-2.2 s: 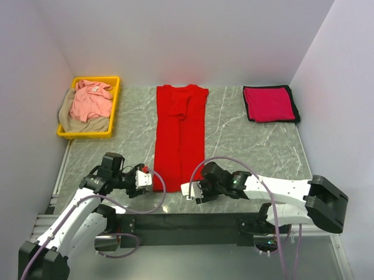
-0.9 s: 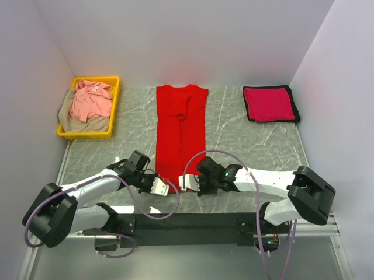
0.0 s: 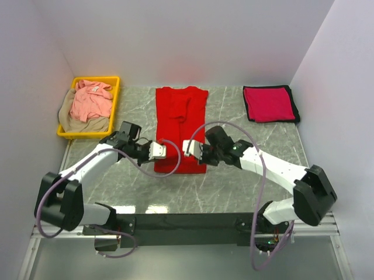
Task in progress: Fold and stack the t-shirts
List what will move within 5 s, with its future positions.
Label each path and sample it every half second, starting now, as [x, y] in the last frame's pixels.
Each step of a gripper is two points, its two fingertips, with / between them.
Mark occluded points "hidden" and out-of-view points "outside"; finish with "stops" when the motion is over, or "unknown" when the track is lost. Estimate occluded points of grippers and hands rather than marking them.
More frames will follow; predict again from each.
red t-shirt: [181, 129] [181, 124] [181, 119] [181, 119] [181, 119] [181, 119] [181, 121] [177, 135] [179, 154] [179, 151] [179, 145]
robot's left gripper: [159, 161]/[159, 161] [162, 137]/[162, 137] [162, 117]/[162, 118] [154, 112]/[157, 123] [158, 137]/[159, 149] [161, 143]/[161, 151] [161, 149]/[161, 150] [159, 164]/[159, 164] [153, 178]/[153, 178] [157, 137]/[157, 137] [163, 125]/[163, 126]
robot's right gripper: [203, 159]/[203, 159] [202, 136]/[202, 136] [199, 116]/[199, 116] [204, 117]/[206, 113] [199, 152]/[200, 145] [200, 153]/[200, 148] [200, 151]/[200, 151] [204, 157]/[204, 157] [205, 173]/[205, 173] [205, 140]/[205, 140] [203, 126]/[203, 126]

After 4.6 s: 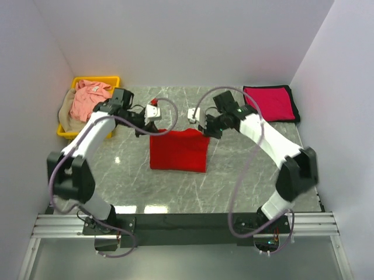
red t-shirt: [179, 150] [179, 144] [179, 144] [179, 144] [179, 144] [179, 144] [179, 141] stops
robot's left gripper: [158, 133]/[158, 133] [162, 126]/[163, 128] [154, 110]/[159, 113] [171, 126]/[173, 125] [162, 127]/[164, 125] [168, 153]/[171, 151] [163, 146]/[167, 145] [193, 139]/[198, 147] [204, 154]/[206, 163] [203, 158]/[203, 158] [204, 149]/[204, 149]
robot's right gripper: [204, 136]/[204, 136] [203, 127]/[203, 126] [202, 113]/[206, 109] [190, 129]/[191, 129] [195, 125]/[198, 125] [186, 155]/[189, 156] [197, 137]/[201, 138] [219, 128]/[225, 131] [217, 134]/[222, 139] [215, 141]/[221, 148] [204, 137]/[211, 147]

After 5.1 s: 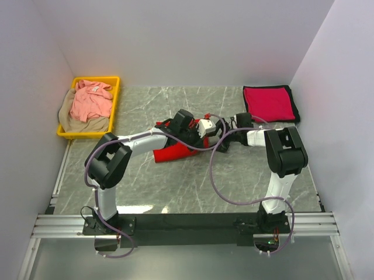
red t-shirt: [180, 140] [181, 140] [187, 136] [208, 123] [243, 110] [249, 104] [256, 94] [261, 93] [267, 93] [270, 94] [271, 99]
robot's left gripper: [204, 147]/[204, 147] [206, 146]/[206, 146] [206, 145]/[207, 146] [184, 114]/[194, 124] [172, 112]/[185, 121] [172, 112]/[186, 121] [173, 113]/[187, 121] [175, 112]/[188, 121] stops
robot's right gripper: [202, 136]/[209, 147] [193, 128]/[198, 138] [196, 132]/[196, 132] [216, 115]/[216, 115] [247, 93]/[247, 93] [254, 90]/[254, 90] [258, 79]/[258, 79] [266, 79]/[266, 79] [275, 76]/[275, 76] [283, 75]/[283, 75] [279, 91]/[279, 91]

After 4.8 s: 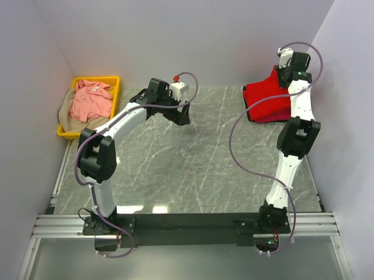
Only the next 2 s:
robot's left gripper: [177, 114]/[190, 122] [177, 115]/[189, 123] [163, 113]/[177, 119] [152, 100]/[169, 104] [141, 103]/[158, 105]
robot's right gripper: [281, 82]/[281, 82] [281, 94]/[284, 93] [284, 95]/[299, 91] [282, 74]/[299, 74] [217, 111]/[231, 106]

